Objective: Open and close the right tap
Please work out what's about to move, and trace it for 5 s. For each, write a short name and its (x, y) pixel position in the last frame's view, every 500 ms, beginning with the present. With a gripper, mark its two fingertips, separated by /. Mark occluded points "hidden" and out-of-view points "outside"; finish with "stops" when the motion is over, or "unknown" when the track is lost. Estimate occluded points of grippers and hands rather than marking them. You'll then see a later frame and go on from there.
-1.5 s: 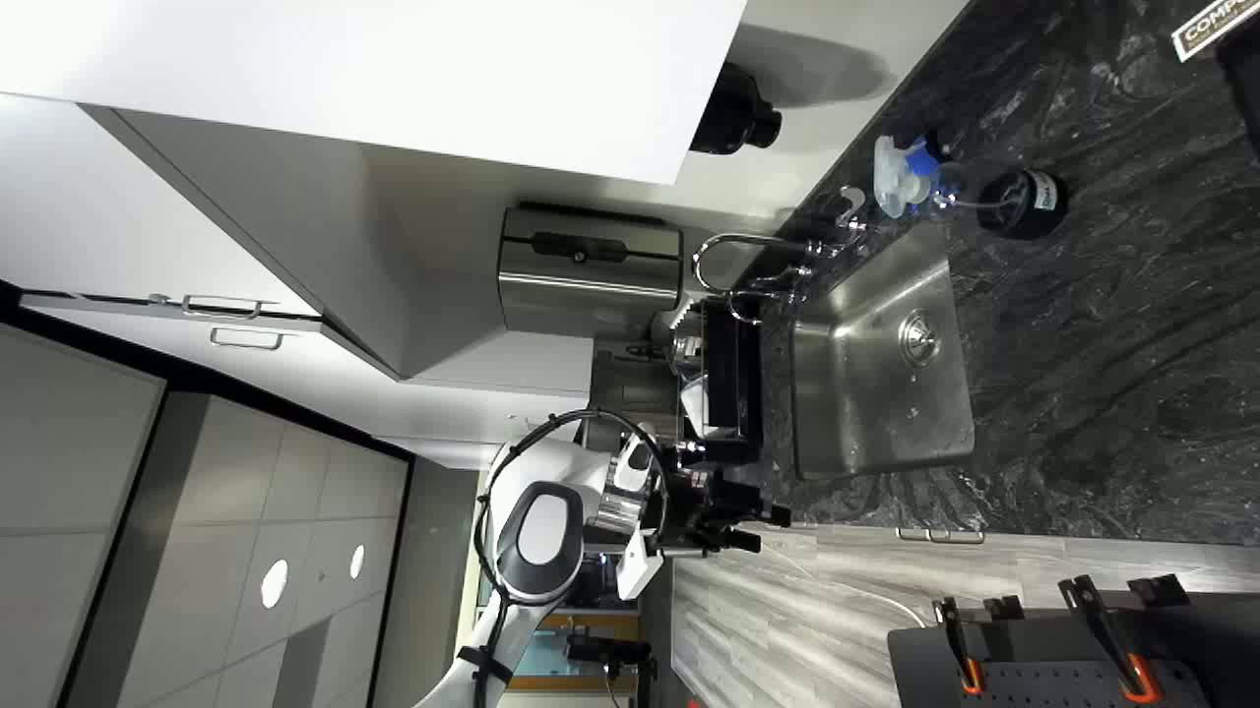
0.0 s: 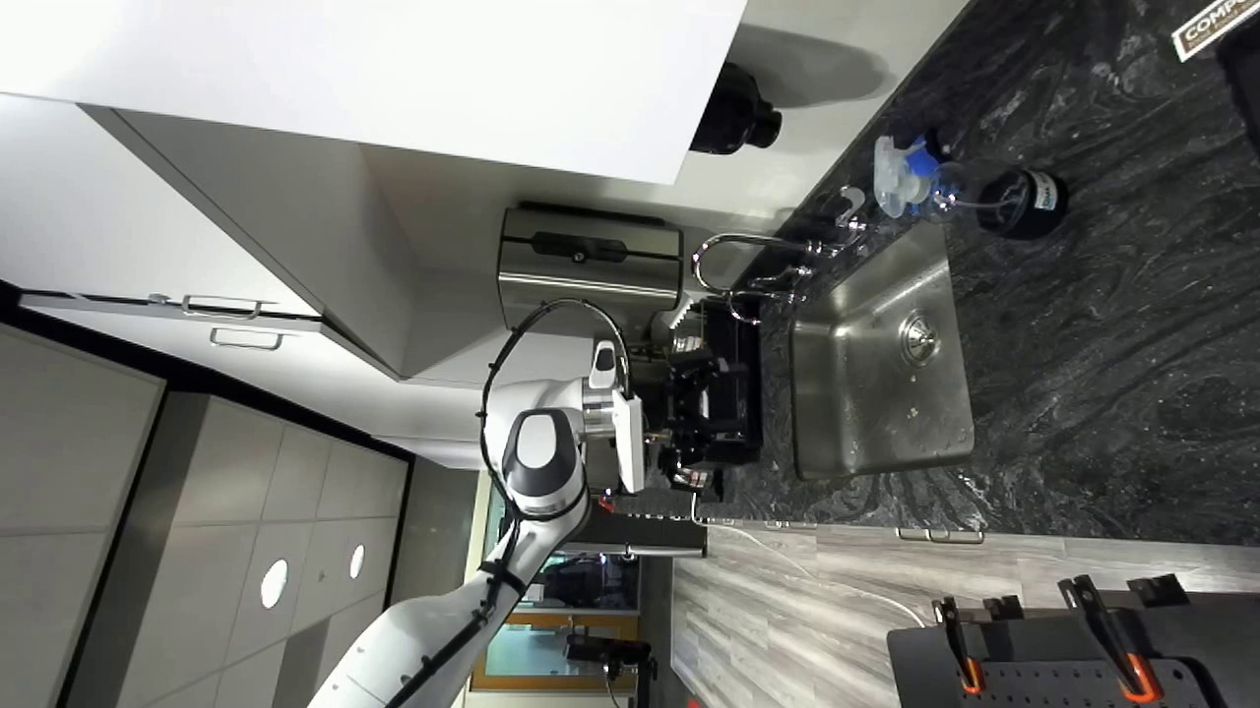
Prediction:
gripper: (743, 367)/(742, 420) (746, 346)/(747, 399) (746, 330)/(754, 385) (746, 289)/(767, 342) (760, 261)/(786, 308) (775, 245)/(802, 288) (777, 245)/(803, 288) (795, 217)/(822, 258) (801, 197)/(830, 234) (814, 189)/(843, 225) (827, 184)/(855, 220)

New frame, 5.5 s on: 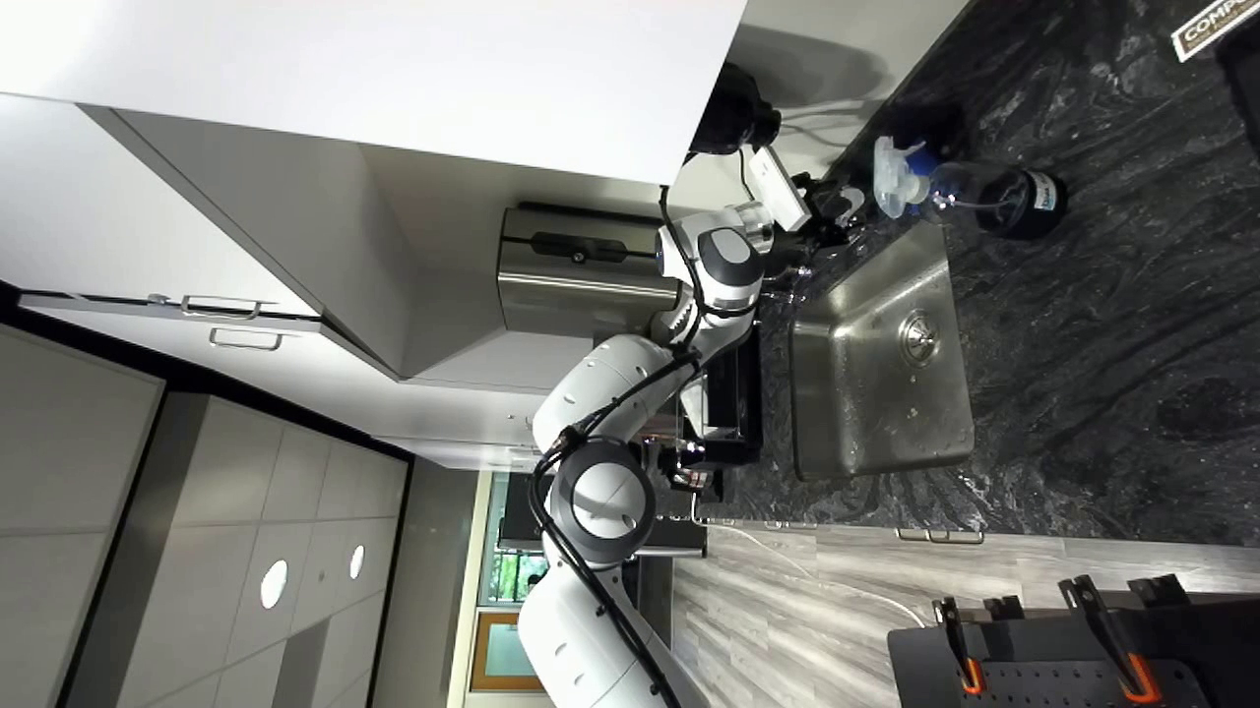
gripper: (835, 182)/(861, 219) (843, 181)/(868, 220) (859, 178)/(878, 208) (860, 182)/(866, 190) stops

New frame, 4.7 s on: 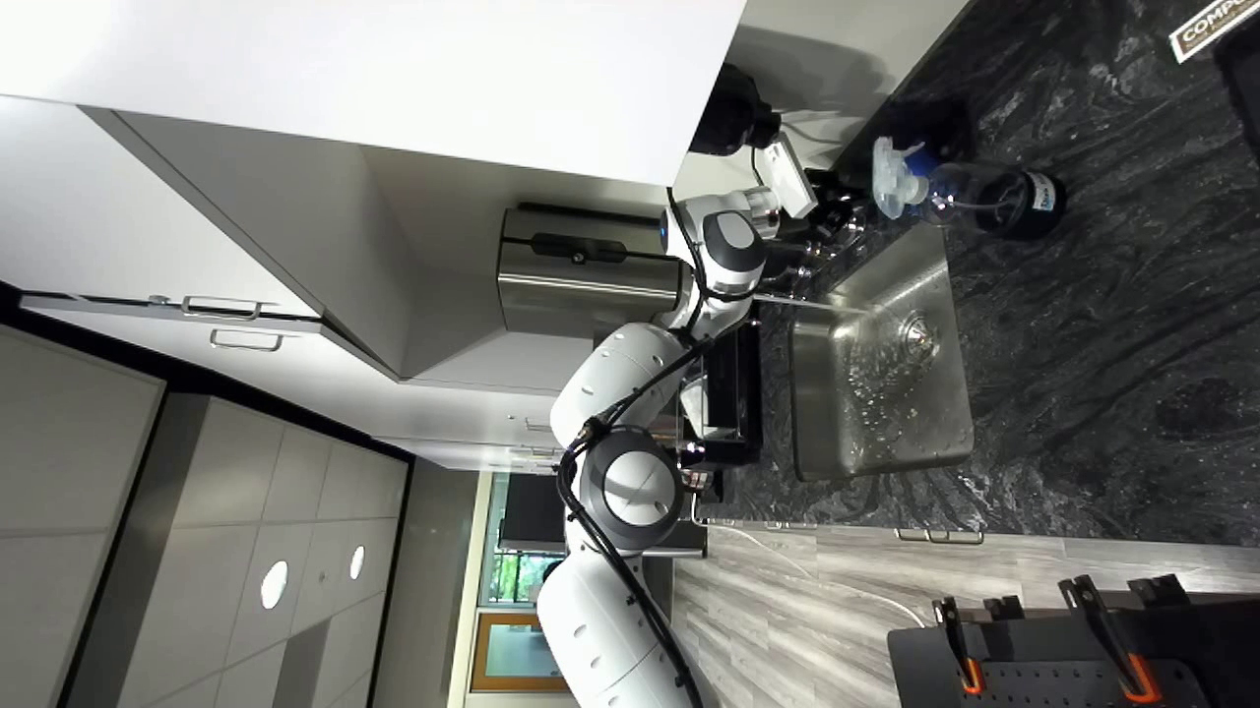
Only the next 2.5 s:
gripper: (862, 187)/(866, 193) (862, 187)/(865, 192) (862, 183)/(865, 189) (856, 178)/(861, 187) (808, 178)/(826, 209) (778, 197)/(796, 239)

